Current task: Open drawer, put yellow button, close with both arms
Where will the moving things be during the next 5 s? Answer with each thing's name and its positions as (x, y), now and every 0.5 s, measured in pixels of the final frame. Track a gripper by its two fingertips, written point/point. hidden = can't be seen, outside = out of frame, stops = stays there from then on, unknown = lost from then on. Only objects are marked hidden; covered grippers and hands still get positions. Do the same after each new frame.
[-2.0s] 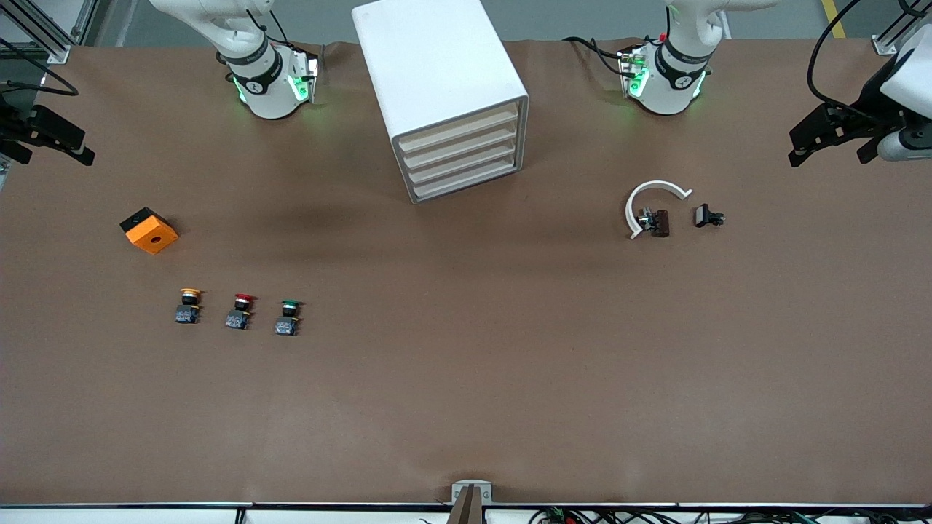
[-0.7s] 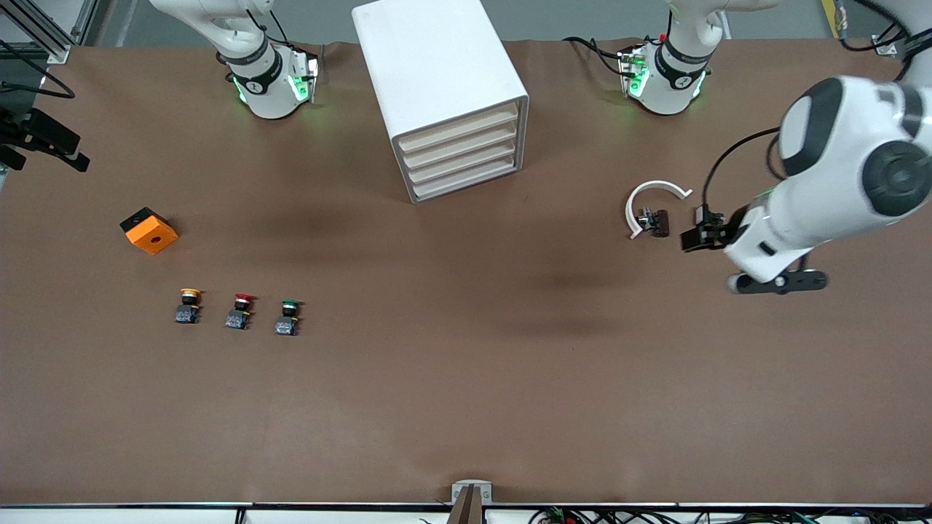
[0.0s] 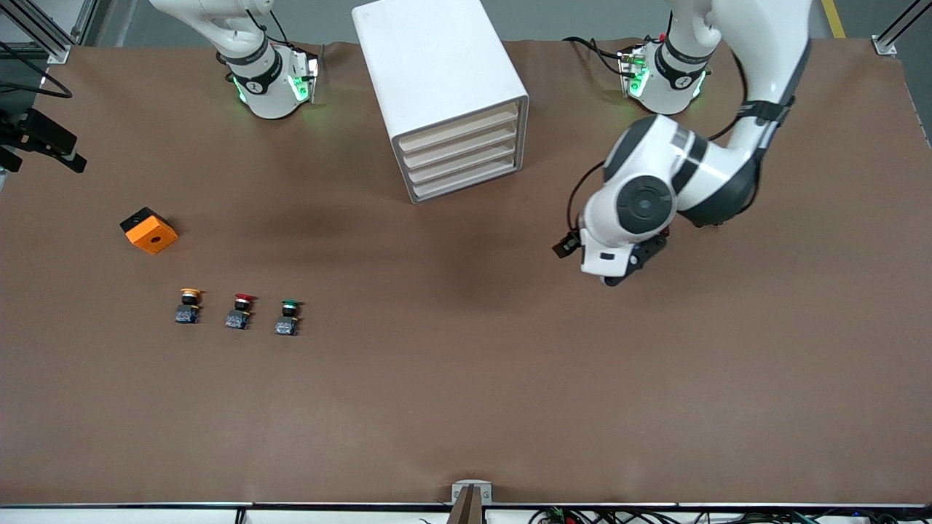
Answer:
white top drawer: (446, 79) (446, 79) (446, 79) (446, 79) (446, 79) (446, 79) (446, 79) (446, 79) (449, 89) (457, 113) (466, 141)
robot's left gripper: (566, 244)/(600, 217) (525, 232)/(532, 190) (490, 207)/(486, 166) (480, 183)/(474, 148) (473, 171)/(466, 139) (469, 157)/(464, 128) (464, 147)/(460, 128) (459, 139)/(457, 127) (458, 135)/(458, 130) (468, 165)/(467, 160) (477, 192)/(476, 187)
robot's right gripper: (21, 166)/(81, 167) (21, 166)/(81, 167) (21, 166)/(81, 167) (21, 166)/(81, 167) (21, 166)/(81, 167) (19, 166)/(80, 167) (18, 166)/(78, 167) (17, 166)/(78, 167) (16, 166)/(76, 167) (55, 215)/(109, 216) (95, 274)/(143, 277)

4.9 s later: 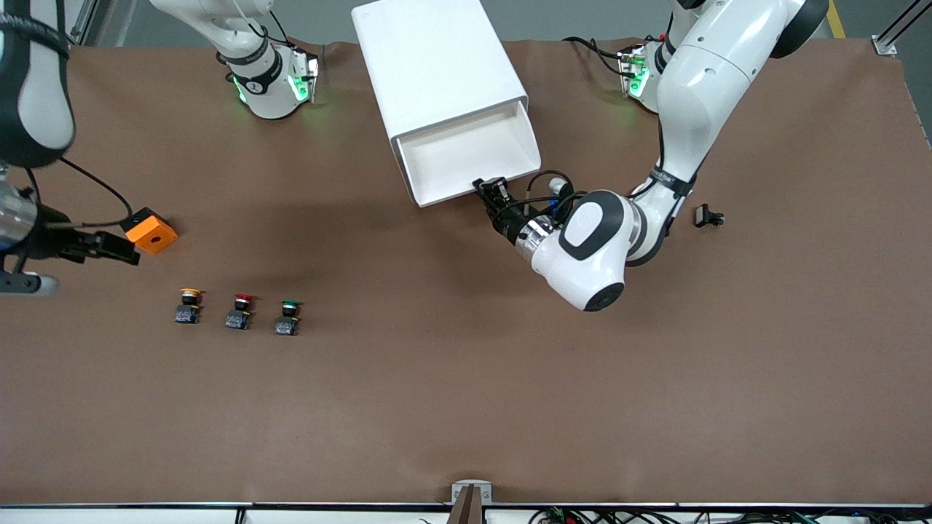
white top drawer: (465, 135) (471, 154) (474, 164) (478, 173) stops
yellow push button: (188, 306) (188, 306) (188, 306) (188, 306) (188, 306) (188, 304) (187, 287) (242, 236) (345, 195) (448, 155) (479, 164)
robot's left gripper: (476, 187)/(475, 182) (481, 209)/(480, 204) (493, 233)/(490, 220) (510, 275)/(504, 232) (551, 293)/(559, 243) (643, 300)/(672, 261) (745, 295)/(792, 273) (825, 245)/(881, 228) (793, 228)/(851, 215) (790, 188)/(850, 177) (777, 185)/(837, 178)
robot's right gripper: (83, 257)/(133, 259) (131, 299)/(172, 303) (151, 309)/(189, 311) (154, 310)/(192, 312) (161, 315)/(198, 317) (175, 316)/(193, 317) (175, 301)/(192, 304) (231, 241)/(249, 250) (355, 181)/(371, 195) (438, 154)/(450, 171) (463, 167)/(472, 184)

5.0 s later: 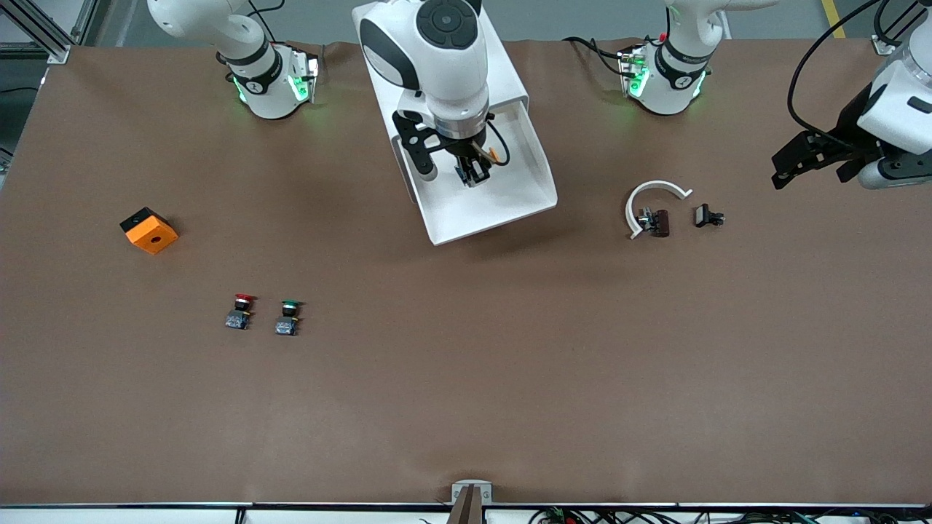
yellow push button: (479, 164) (482, 176) (485, 182) (489, 188) (490, 192) stops
robot's left gripper: (777, 185)/(837, 179) (778, 184)/(838, 178) (767, 183)/(828, 178) (754, 189)/(814, 186) (725, 204)/(783, 203) (697, 223)/(751, 224) stops
robot's right gripper: (463, 168)/(472, 184) (465, 177)/(473, 193) (468, 183)/(475, 199) (464, 175)/(481, 212) (466, 178)/(485, 212) (471, 194)/(481, 209) (465, 189)/(486, 219) (373, 218)/(414, 244) (171, 267)/(225, 277) (85, 268)/(144, 272) (68, 266)/(128, 271)

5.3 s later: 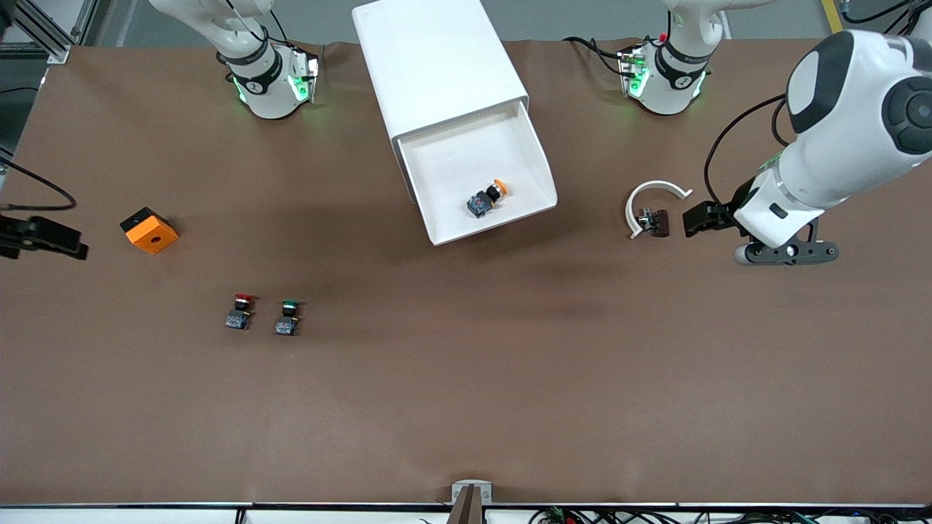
white top drawer: (478, 173) (478, 173) (478, 173) (478, 173) (478, 173) (478, 173) (478, 173) (478, 173) (475, 166) (462, 130) (449, 88)
yellow push button: (486, 198) (486, 198) (486, 198) (486, 198) (486, 198) (486, 198) (486, 198) (486, 198) (484, 192) (471, 160) hidden
robot's left gripper: (688, 233)/(739, 232) (654, 237)/(703, 238) (644, 245)/(692, 243) (640, 252)/(686, 250) (637, 257)/(682, 256) (623, 266)/(668, 264) (595, 274)/(639, 270) (550, 272)/(593, 266) (515, 241)/(557, 235) (487, 185)/(528, 177) (463, 145)/(504, 138)
robot's right gripper: (20, 252)/(83, 254) outside/(45, 230) outside/(65, 222) (13, 205)/(80, 200) (14, 202)/(80, 197) (7, 202)/(73, 198) (11, 194)/(77, 189) (20, 180)/(85, 175) (22, 174)/(85, 172) (16, 166)/(78, 168) (19, 166)/(81, 168)

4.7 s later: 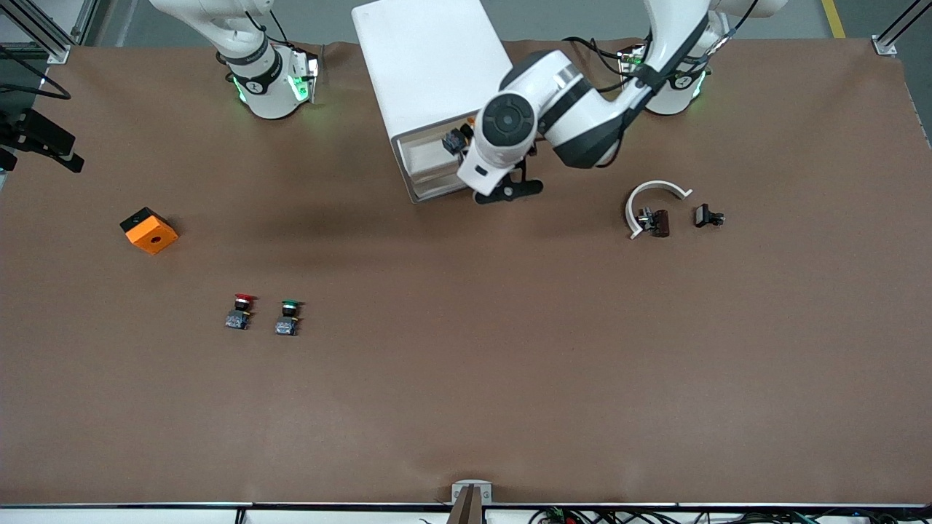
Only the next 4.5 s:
white top drawer: (454, 106) (446, 79) stops
robot's left gripper: (474, 164)/(515, 155) (461, 142)/(500, 133) (455, 154)/(496, 145) (521, 248)/(562, 230) (620, 287)/(664, 266) (741, 273)/(793, 256) (817, 224)/(884, 220) (815, 181)/(882, 181) (787, 180)/(854, 182) (784, 181)/(850, 181)

